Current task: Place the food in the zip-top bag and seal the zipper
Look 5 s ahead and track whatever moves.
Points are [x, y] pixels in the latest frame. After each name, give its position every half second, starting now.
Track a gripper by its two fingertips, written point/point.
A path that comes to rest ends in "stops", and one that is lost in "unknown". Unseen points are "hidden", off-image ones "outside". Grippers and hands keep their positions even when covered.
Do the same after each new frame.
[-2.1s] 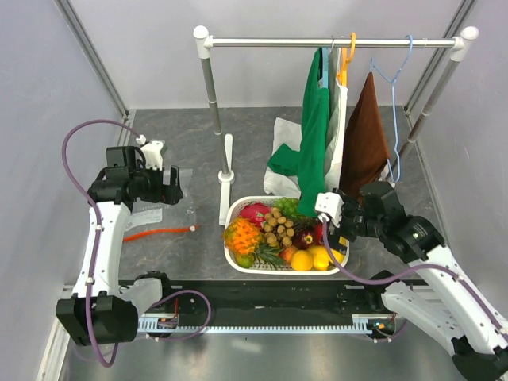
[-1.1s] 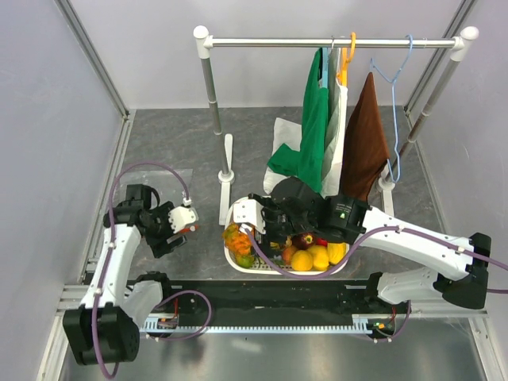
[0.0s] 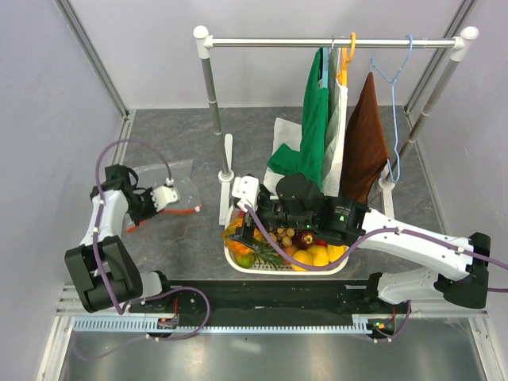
clear zip-top bag with orange zipper: [161, 191] [177, 174] [189, 159] [191, 170] [195, 181] [187, 207] [178, 241] stops
robot's left gripper: [151, 217]/[151, 217] [163, 188]/[163, 188] [170, 175]/[170, 175] [181, 181]/[181, 181] [183, 178]/[183, 178] [182, 177]/[182, 177] [180, 184]/[183, 186] [177, 224]/[189, 246] [188, 242]/[196, 262] [193, 235]/[202, 261] [202, 243]/[203, 268]
robot's right gripper: [227, 236]/[234, 202] [208, 216]/[221, 187] [179, 194]/[199, 178] [172, 174]/[192, 166] [180, 169]/[194, 163] [194, 174]/[201, 170] [200, 180]/[207, 177] [216, 173]/[227, 170] [223, 167]/[237, 165] [229, 165]/[244, 162] [229, 165]/[245, 163]

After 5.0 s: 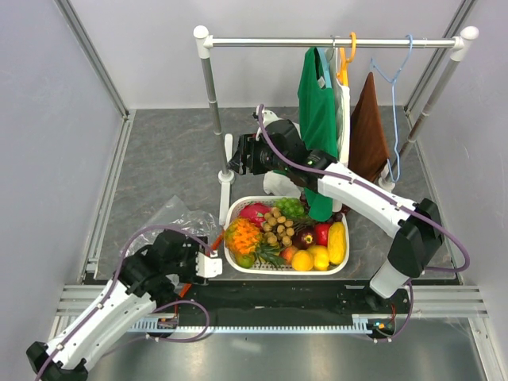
clear zip-top bag with orange zipper: [175, 240] [171, 233] [171, 223] [165, 208] [172, 204] [177, 209] [181, 206] [188, 205] [192, 207] [189, 209] [185, 208]
robot's left gripper: [202, 244]/[203, 268] [198, 253]/[198, 257] [194, 240]/[194, 240] [172, 190]/[172, 190] [181, 183]/[181, 183] [188, 189]/[188, 189] [190, 189]/[190, 189] [184, 187]/[184, 187] [180, 194]/[189, 197] [184, 189]/[199, 194] [179, 191]/[179, 191]
robot's right gripper: [229, 165]/[245, 163] [229, 166]/[245, 164] [228, 168]/[245, 165] [223, 161]/[242, 158] [206, 169]/[221, 166] [196, 184]/[210, 182] [197, 193]/[210, 192] [211, 192]/[211, 192] [209, 187]/[209, 187] [202, 190]/[202, 190] [204, 188]/[204, 188]

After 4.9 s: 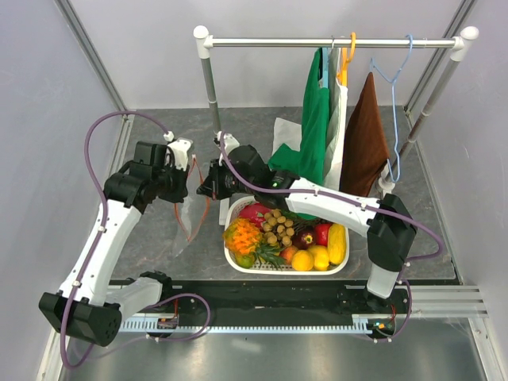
clear zip-top bag with orange zipper: [185, 209] [184, 205] [189, 202] [190, 202] [186, 199] [183, 201] [183, 202] [183, 203] stops
robot's left gripper: [187, 192]/[187, 192] [163, 189]/[163, 189] [164, 190]/[169, 191] [171, 199]/[171, 199] [162, 190]/[162, 190] [168, 197]/[168, 197] [170, 198]/[170, 198] [171, 199]/[171, 199] stops
robot's right gripper: [200, 190]/[200, 190] [215, 185]/[215, 185] [218, 184]/[218, 184] [219, 183]/[219, 183] [216, 190]/[228, 181] [228, 203]/[242, 180] [249, 244]/[257, 216] [263, 252]/[270, 225] [263, 268]/[265, 248] [261, 264]/[265, 243] [262, 264]/[267, 244]

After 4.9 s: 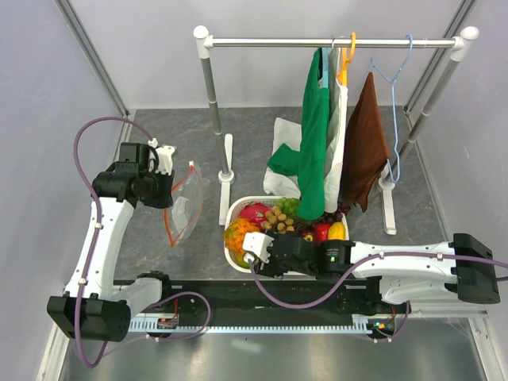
clear zip-top bag with orange zipper: [183, 207] [183, 207] [182, 206] [182, 205] [180, 205] [177, 204] [173, 203] [174, 203] [172, 206] [175, 210] [179, 213]
orange toy pineapple: [251, 241] [249, 242] [239, 234] [229, 226] [218, 221] [209, 218] [201, 215] [208, 206] [209, 210] [213, 208] [217, 210]
robot's left gripper: [172, 202]/[172, 202] [172, 203]/[172, 203] [173, 203]/[173, 203] [173, 203]/[173, 203] [176, 201]/[176, 201] [176, 199]/[176, 199] [177, 198]/[177, 198] [186, 201]/[186, 201] [194, 207]/[194, 207] [196, 209]/[196, 209] [201, 209]/[201, 209]
robot's right gripper: [262, 265]/[267, 243] [261, 262]/[267, 243] [265, 250]/[265, 250] [257, 245]/[257, 245] [230, 243]/[230, 243] [216, 236]/[216, 236] [205, 241]/[205, 241] [220, 227]/[220, 227] [223, 233]/[223, 233] [234, 218]/[234, 218] [242, 217]/[242, 217]

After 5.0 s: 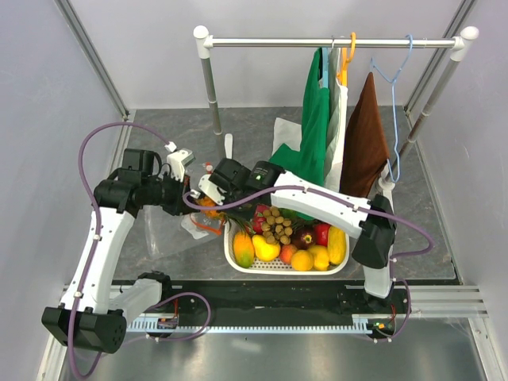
clear zip-top bag with orange zipper: [179, 213] [180, 215] [191, 204] [193, 203] [194, 203] [194, 202] [194, 202] [192, 200] [190, 197] [189, 199] [189, 201]
orange toy pineapple: [217, 209] [217, 221] [218, 220] [220, 220] [221, 220] [223, 219] [223, 218] [224, 217] [223, 213] [223, 215] [224, 217]
robot's left gripper: [200, 208]/[200, 208] [203, 211]/[203, 211] [203, 199]/[203, 199] [206, 196]/[206, 196] [207, 196]/[207, 196] [209, 196]/[209, 196] stops
robot's right gripper: [242, 217]/[242, 217] [237, 219]/[240, 202] [233, 197]/[243, 177] [249, 205]/[254, 198] [237, 207]/[245, 194] [238, 215]/[247, 202] [235, 214]/[244, 201] [237, 211]/[242, 204] [237, 202]/[237, 202] [233, 205]/[237, 199] [229, 204]/[235, 196]

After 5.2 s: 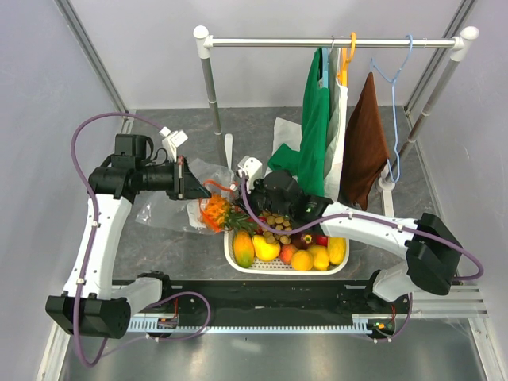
clear zip-top bag with orange zipper: [187, 199] [199, 194] [191, 181] [191, 194] [184, 176] [179, 191] [180, 199] [167, 191] [183, 203] [190, 206] [192, 206]
orange toy pineapple: [223, 214] [214, 210] [193, 199] [190, 203] [186, 180] [179, 201] [181, 205] [166, 198] [178, 209] [184, 212] [187, 212]
robot's left gripper: [211, 194]/[211, 194] [200, 189]/[200, 189] [180, 176]/[180, 176] [177, 185]/[177, 185] [176, 162]/[176, 162] [164, 152]/[164, 152] [161, 181]/[161, 181] [156, 174]/[156, 174] [189, 201]/[189, 201] [201, 192]/[201, 192] [204, 194]/[204, 194]
robot's right gripper: [234, 201]/[235, 200] [226, 193]/[226, 193] [215, 188]/[215, 188] [211, 196]/[211, 196] [206, 176]/[206, 176] [203, 184]/[203, 184] [207, 196]/[207, 196] [197, 199]/[197, 199] [225, 194]/[233, 190] [241, 217]/[252, 197] [257, 246]/[258, 233]

